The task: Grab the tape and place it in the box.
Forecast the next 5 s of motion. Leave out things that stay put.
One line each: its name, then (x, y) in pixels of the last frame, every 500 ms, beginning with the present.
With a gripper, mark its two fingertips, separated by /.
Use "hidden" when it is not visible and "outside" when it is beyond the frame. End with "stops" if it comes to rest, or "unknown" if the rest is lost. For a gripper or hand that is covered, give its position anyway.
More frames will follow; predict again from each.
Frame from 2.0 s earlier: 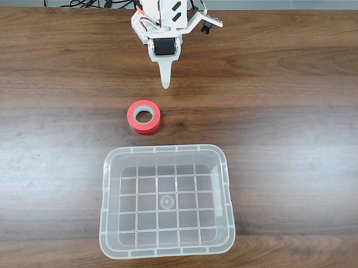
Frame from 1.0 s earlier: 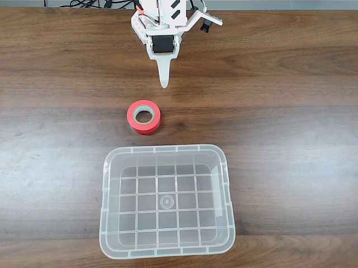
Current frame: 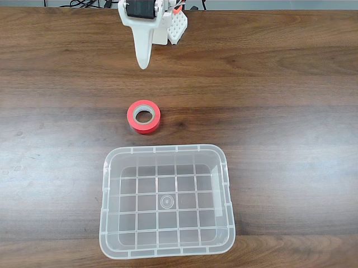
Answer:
red tape roll: (144, 117) (144, 117) (144, 117) (144, 117) (144, 115) (144, 111) (144, 106) (157, 87) (159, 85) (165, 142) (167, 200)
gripper: (142, 76)/(142, 76) (137, 109)/(137, 109) (141, 110)/(142, 105) (142, 109)/(144, 96) (144, 112)/(145, 99) (145, 111)/(145, 108) (145, 107)/(145, 104) (156, 88)/(156, 85) (160, 86)/(159, 82) (166, 137)/(166, 133) (168, 196)/(168, 191)

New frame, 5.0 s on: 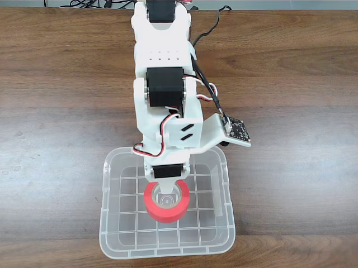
red tape roll: (167, 200) (170, 205) (175, 207) stops
gripper: (168, 196)/(168, 191) (169, 200)/(167, 189) (169, 194)/(167, 183) (165, 164)/(165, 164) (162, 76)/(162, 76) (169, 80)/(169, 80) (171, 92)/(171, 92) (166, 94)/(166, 94) stops

